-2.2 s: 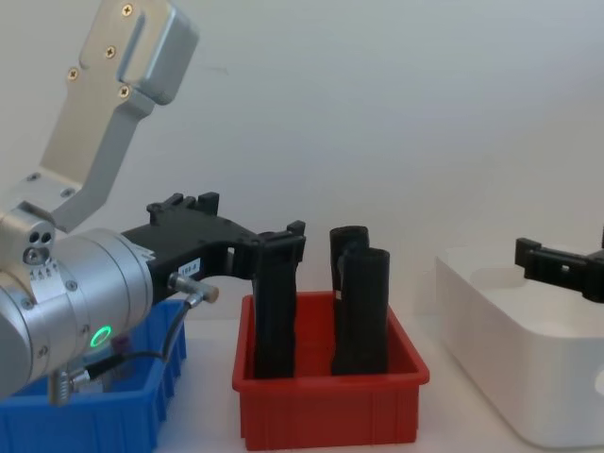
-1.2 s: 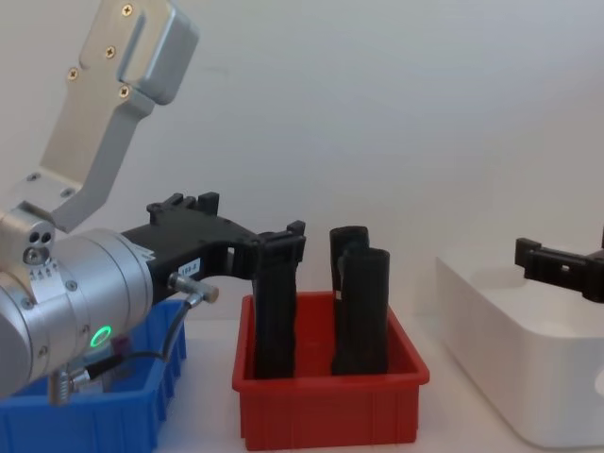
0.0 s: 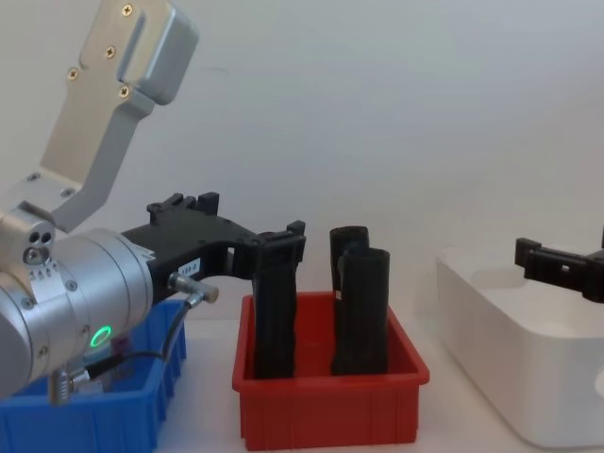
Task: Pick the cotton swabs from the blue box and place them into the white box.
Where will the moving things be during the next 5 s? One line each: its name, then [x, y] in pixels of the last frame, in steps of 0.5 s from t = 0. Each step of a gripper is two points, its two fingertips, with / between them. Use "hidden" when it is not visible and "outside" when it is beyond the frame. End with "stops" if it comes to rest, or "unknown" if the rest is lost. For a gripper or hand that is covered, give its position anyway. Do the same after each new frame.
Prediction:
cotton swab jar with light blue lid: [85, 377] [85, 377] [85, 377] [85, 377] [85, 377] [85, 377] [85, 377] [85, 377] [85, 377] [86, 367] [95, 325]
left gripper: [298, 236]/[211, 203] [298, 236]/[211, 203] [272, 248]/[184, 217] [222, 266]/[137, 241] [175, 287]/[95, 267] [139, 310]/[61, 293] [127, 327]/[58, 311] [116, 343]/[55, 329] [111, 353]/[65, 341] [111, 343]/[69, 332] [121, 295]/[80, 287]

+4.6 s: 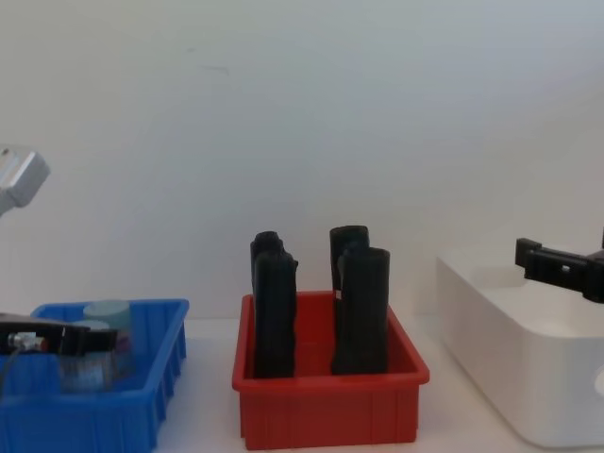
cotton swab jar with light blue lid: [87, 364] [97, 315] [133, 268] [191, 241] [264, 239] [293, 240] [310, 240] [324, 240] stops
left gripper: [111, 340]/[70, 329] [123, 284]/[82, 276] [159, 237]/[119, 228] [213, 205]/[175, 198] [282, 194]/[247, 191] [309, 191]/[276, 190] [325, 190]/[294, 189] [338, 189]/[308, 189] stops
right gripper: [522, 252]/[602, 236] [522, 252]/[602, 236] [522, 252]/[602, 236] [522, 252]/[602, 236] [522, 252]/[602, 236] [489, 255]/[569, 233] [448, 260]/[526, 229] [407, 265]/[482, 228] [366, 273]/[438, 236] [325, 281]/[394, 243] [298, 277]/[366, 241]

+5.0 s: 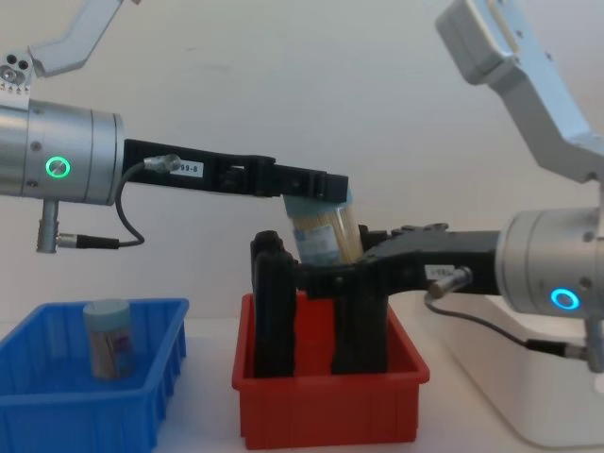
cotton swab jar with light blue lid: [327, 241] [318, 243] [321, 245] [339, 242] [417, 222] [469, 236] [521, 250] [563, 261] hidden hidden hidden
left gripper: [341, 189]/[310, 189] [341, 189]/[310, 189] [344, 188]/[301, 188] [346, 188]/[294, 188] [346, 188]/[294, 188] [346, 188]/[294, 188] [346, 188]/[294, 188] [346, 188]/[294, 188] [346, 188]/[294, 188] [346, 189]/[294, 189] [345, 203]/[291, 197]
right gripper: [298, 277]/[366, 241] [280, 284]/[340, 250] [288, 285]/[336, 257] [310, 283]/[348, 260] [385, 266]/[424, 248] [437, 273]/[476, 258] [488, 280]/[528, 267] [525, 286]/[573, 273] [513, 276]/[582, 258] [516, 249]/[587, 231] [520, 239]/[594, 221]

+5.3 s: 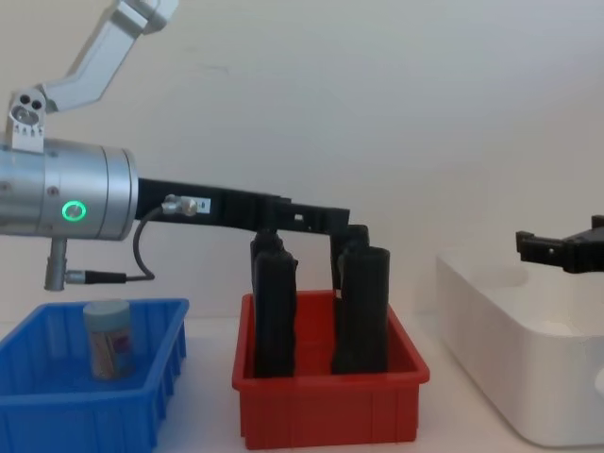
left gripper: [343, 222]/[285, 209] [334, 241]/[267, 217] [321, 247]/[249, 218] [309, 243]/[227, 211] [300, 237]/[214, 204] stops
right gripper: [522, 244]/[597, 226] [523, 250]/[602, 233] [522, 252]/[602, 236] [522, 252]/[602, 236] [522, 252]/[602, 236] [522, 252]/[602, 236] [499, 256]/[577, 238] [461, 263]/[533, 242] [423, 270]/[489, 245] [370, 277]/[431, 253] [341, 285]/[394, 264]

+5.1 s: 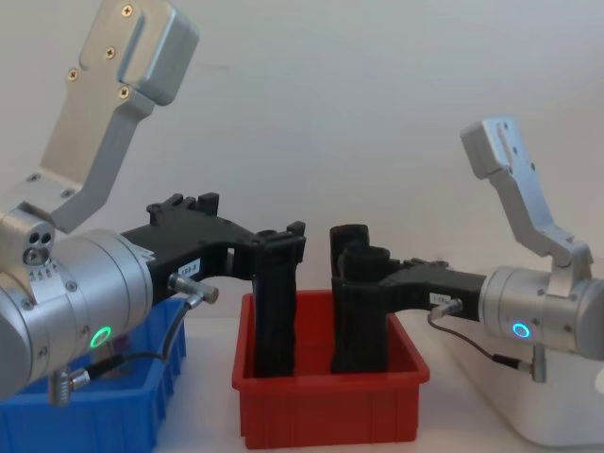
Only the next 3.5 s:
black garbage bag roll: [362, 311] [356, 312] [364, 290] [393, 229] [456, 189] [522, 216] [556, 307] [563, 344]
right gripper: [337, 287]/[388, 266] [333, 286]/[370, 274] [345, 254]/[380, 243] [378, 190]/[413, 182] [444, 149]/[479, 140] [508, 141]/[551, 133] [533, 148]/[594, 140] [535, 152]/[602, 143]

